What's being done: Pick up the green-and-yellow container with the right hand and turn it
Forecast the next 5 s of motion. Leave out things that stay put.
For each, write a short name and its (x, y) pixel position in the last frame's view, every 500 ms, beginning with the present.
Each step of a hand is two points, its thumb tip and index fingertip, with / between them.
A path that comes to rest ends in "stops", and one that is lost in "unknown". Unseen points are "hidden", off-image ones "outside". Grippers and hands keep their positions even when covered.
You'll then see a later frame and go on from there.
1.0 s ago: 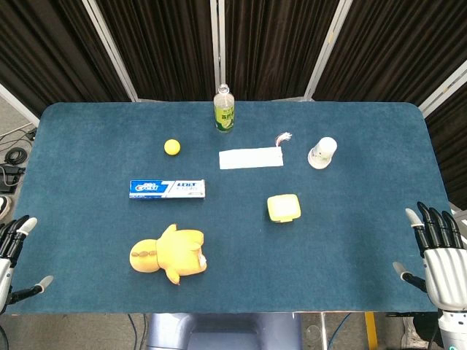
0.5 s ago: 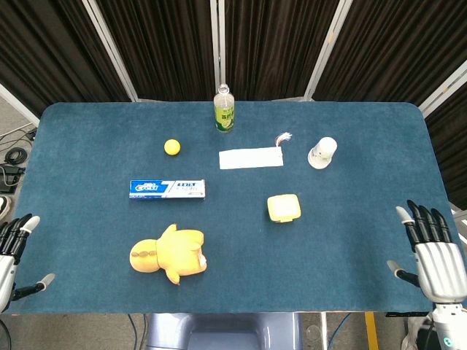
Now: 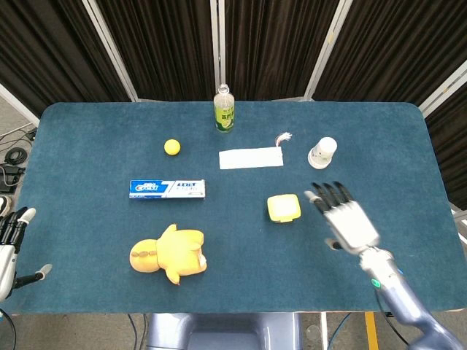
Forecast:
green-and-yellow container: (283, 209) (283, 209) (283, 207) (282, 202) (275, 201) (280, 206) (289, 211) (298, 220) (297, 217) (297, 216) (291, 215)
left robot hand: (50, 266)/(34, 210) (49, 262)/(34, 208) (48, 262)/(32, 207) (49, 262)/(34, 207) (52, 264)/(39, 208) (55, 265)/(41, 209) stops
right robot hand: (328, 241)/(306, 192) (271, 218)/(248, 193) (272, 216)/(250, 199) (274, 212)/(260, 197) (269, 212)/(265, 187) (275, 217)/(273, 191) (293, 226)/(284, 191) (304, 234)/(286, 197) (293, 232)/(270, 214) (282, 230)/(262, 219) (281, 227)/(267, 216)

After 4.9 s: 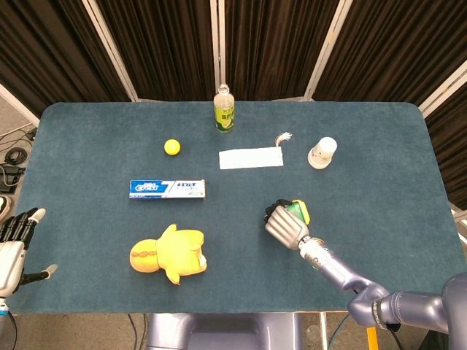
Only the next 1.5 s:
green-and-yellow container: (294, 214) (277, 217) (281, 224) (296, 222)
right robot hand: (284, 227)/(268, 217) (270, 227)/(263, 211) (277, 233)/(271, 214) (295, 244)/(277, 201)

